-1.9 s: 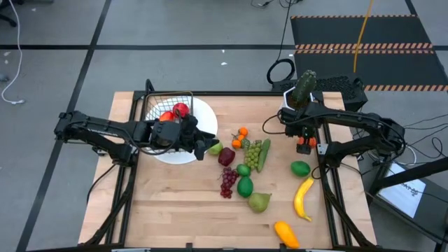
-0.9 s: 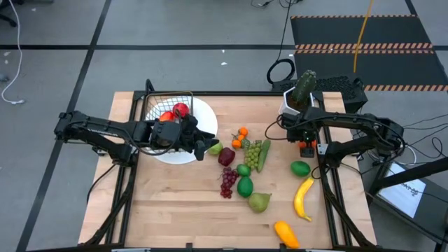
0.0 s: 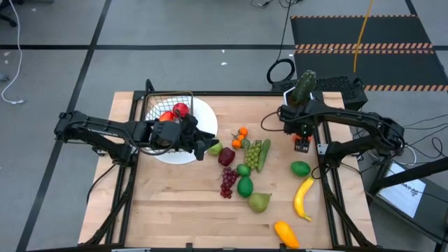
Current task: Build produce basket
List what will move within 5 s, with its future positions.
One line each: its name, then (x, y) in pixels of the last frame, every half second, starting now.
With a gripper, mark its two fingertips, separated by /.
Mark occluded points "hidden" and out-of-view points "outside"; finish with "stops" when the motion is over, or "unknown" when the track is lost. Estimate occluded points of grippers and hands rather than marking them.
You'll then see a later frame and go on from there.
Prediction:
orange bell pepper: (302, 138) (292, 137) (279, 127) (266, 116) (263, 112) stops
robot's right gripper: (303, 144)/(305, 134) (292, 142)/(296, 134) (279, 136)/(282, 129) (267, 121)/(265, 114) (267, 117)/(265, 108) (267, 119)/(265, 106) (267, 120)/(265, 105) (267, 120)/(265, 104) (267, 120)/(265, 104) (267, 119)/(265, 106) (267, 116)/(265, 108)

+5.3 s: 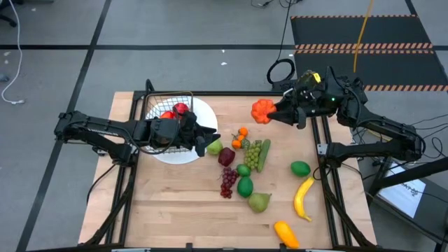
robot's left gripper: (217, 130)/(221, 135) (217, 130)/(221, 135) (219, 127)/(223, 132) (219, 117)/(223, 123) (214, 101)/(220, 111) (215, 98)/(221, 107) (221, 104)/(227, 113) (227, 112)/(233, 119) (234, 111)/(240, 117) (234, 106)/(239, 110) (246, 109)/(250, 113)
robot's right gripper: (267, 115)/(265, 110) (267, 113)/(265, 111) (267, 114)/(265, 110) (267, 114)/(265, 109) (267, 113)/(265, 108) (266, 113)/(264, 108) (266, 113)/(264, 108) (266, 114)/(264, 108) (265, 114)/(263, 108) (262, 111)/(261, 107) (256, 113)/(256, 109)

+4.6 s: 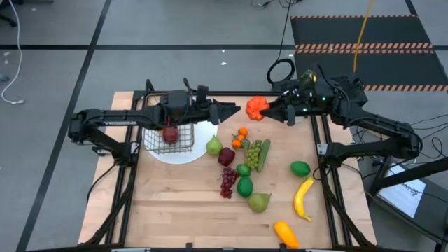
orange bell pepper: (258, 108) (254, 109) (254, 109) (254, 109) (254, 109) (253, 106) (246, 100) (231, 92) (221, 90) (213, 100) (193, 111)
robot's left gripper: (236, 105)/(241, 109) (247, 110)/(252, 114) (248, 109)/(252, 113) (249, 110)/(251, 113) (249, 110)/(251, 113) (250, 110)/(251, 113) (241, 96)/(241, 102) (225, 88)/(227, 99) (213, 85)/(215, 92) (208, 98)/(212, 102) (184, 112)/(192, 116)
robot's right gripper: (260, 112)/(260, 108) (256, 113)/(256, 109) (256, 113)/(256, 109) (256, 113)/(256, 109) (256, 113)/(256, 109) (262, 115)/(260, 108) (278, 115)/(273, 106) (280, 117)/(275, 107) (273, 117)/(270, 108) (267, 117)/(265, 109) (264, 110)/(264, 104)

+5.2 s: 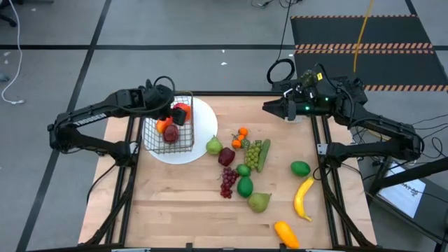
orange bell pepper: (181, 113) (181, 118) (181, 124) (181, 128) stops
robot's left gripper: (174, 111)/(184, 114) (170, 117)/(179, 121) (175, 123)/(185, 126) (179, 123)/(190, 125) (190, 106)/(198, 108) (202, 134)/(206, 136) (225, 162)/(229, 164) (228, 172)/(231, 176) (225, 180)/(228, 184) (222, 189)/(224, 193) (223, 184)/(226, 188)
robot's right gripper: (262, 108)/(263, 105) (258, 100)/(261, 98) (252, 100)/(253, 98) (250, 108)/(251, 104) (252, 123)/(252, 117) (266, 144)/(269, 138) (276, 158)/(281, 149) (275, 172)/(282, 166) (274, 208)/(284, 205) (297, 251)/(308, 242) (296, 245)/(307, 234)

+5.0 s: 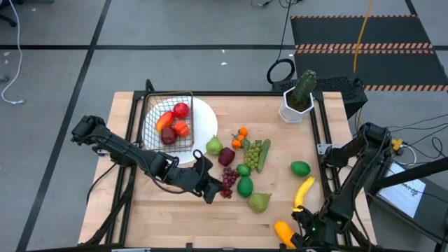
yellow-orange papaya: (286, 235) (286, 235) (286, 235) (284, 229) (282, 223) (279, 217) (273, 173) (267, 129) (290, 93) (285, 104) (278, 114)
robot's left gripper: (223, 184)/(226, 188) (224, 183)/(228, 186) (224, 182)/(227, 186) (224, 182)/(227, 186) (224, 182)/(227, 186) (223, 182)/(226, 186) (226, 175)/(229, 180) (237, 155)/(240, 160) (239, 136)/(242, 139) (239, 146)/(241, 150) (235, 172)/(237, 177)
robot's right gripper: (296, 245)/(307, 234) (289, 237)/(298, 225) (285, 236)/(293, 223) (282, 236)/(289, 223) (281, 229)/(287, 220) (270, 219)/(275, 210) (259, 177)/(261, 171) (263, 128)/(266, 116) (287, 92)/(293, 82) (288, 94)/(289, 90) (277, 106)/(273, 109)

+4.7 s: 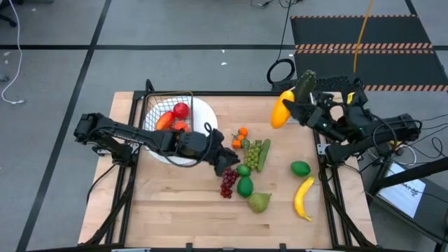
yellow-orange papaya: (282, 109) (274, 118) (272, 120) (271, 122) (271, 129) (273, 137) (274, 140) (273, 141) (273, 142) (273, 145) (272, 147)
robot's left gripper: (238, 158)/(240, 162) (234, 179)/(235, 184) (232, 181)/(234, 187) (233, 180)/(234, 186) (233, 180)/(234, 185) (234, 175)/(235, 181) (234, 175)/(236, 180) (234, 175)/(236, 180) (234, 174)/(236, 179) (238, 171)/(239, 176) (240, 154)/(244, 169)
robot's right gripper: (283, 101)/(281, 101) (273, 107)/(270, 111) (272, 109)/(269, 112) (271, 111)/(268, 113) (270, 120)/(267, 119) (273, 133)/(270, 125) (273, 144)/(272, 129) (270, 147)/(271, 131) (269, 150)/(270, 133) (270, 149)/(269, 134) (269, 148)/(267, 136)

